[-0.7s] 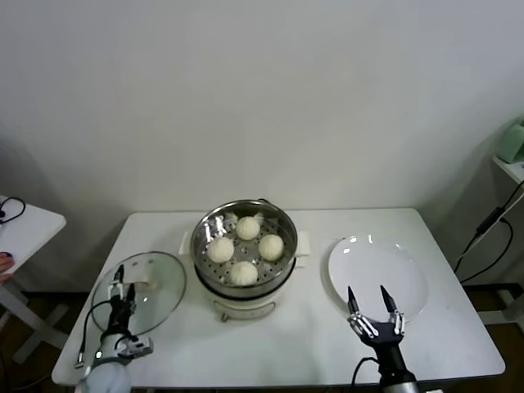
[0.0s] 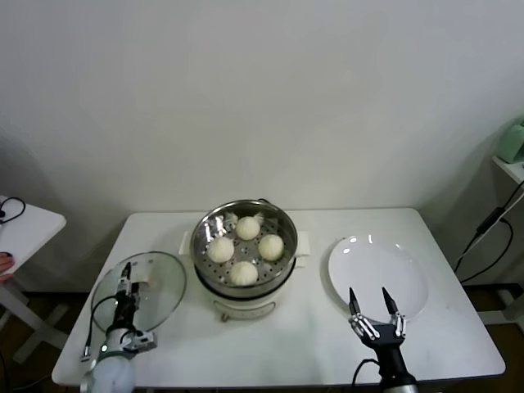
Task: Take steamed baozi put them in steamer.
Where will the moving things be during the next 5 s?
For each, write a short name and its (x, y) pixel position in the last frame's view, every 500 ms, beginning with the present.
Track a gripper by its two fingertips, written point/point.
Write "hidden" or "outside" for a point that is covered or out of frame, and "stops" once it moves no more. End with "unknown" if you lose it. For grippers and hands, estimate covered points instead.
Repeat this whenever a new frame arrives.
glass lid with white handle: (138, 293) (133, 290) (127, 286) (116, 265) (115, 247) (142, 239) (174, 233) (209, 237) (231, 241) (236, 242) (241, 243)
robot's left gripper: (127, 262)/(136, 276) (132, 270)/(135, 274) (124, 267)/(125, 269) (109, 242)/(110, 244) (104, 221)/(106, 223) (129, 204)/(130, 206) (166, 203)/(167, 205) (202, 207)/(203, 209) (225, 209)/(226, 211) (238, 210)/(239, 212) (242, 212)/(242, 214)
robot's right gripper: (380, 289)/(347, 290) (382, 288)/(349, 288) (381, 291)/(348, 292) (381, 298)/(348, 299) (377, 306)/(345, 308) (376, 311)/(344, 314) (375, 315)/(343, 318) stops

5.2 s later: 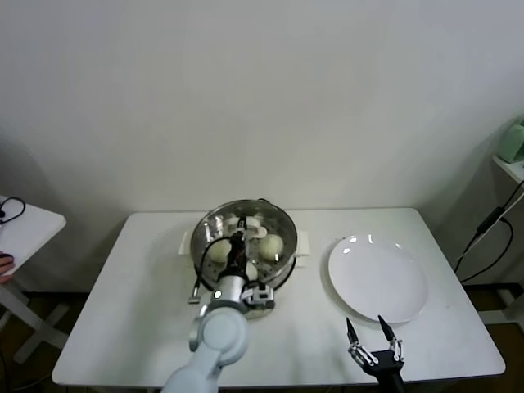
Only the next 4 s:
robot's left gripper: (243, 213)/(244, 215) (244, 213)/(244, 215) (246, 213)/(247, 215) (245, 209)/(246, 217) (237, 203)/(241, 224) (231, 206)/(237, 230) (203, 207)/(218, 231) (152, 222)/(187, 236) (124, 258)/(160, 260)

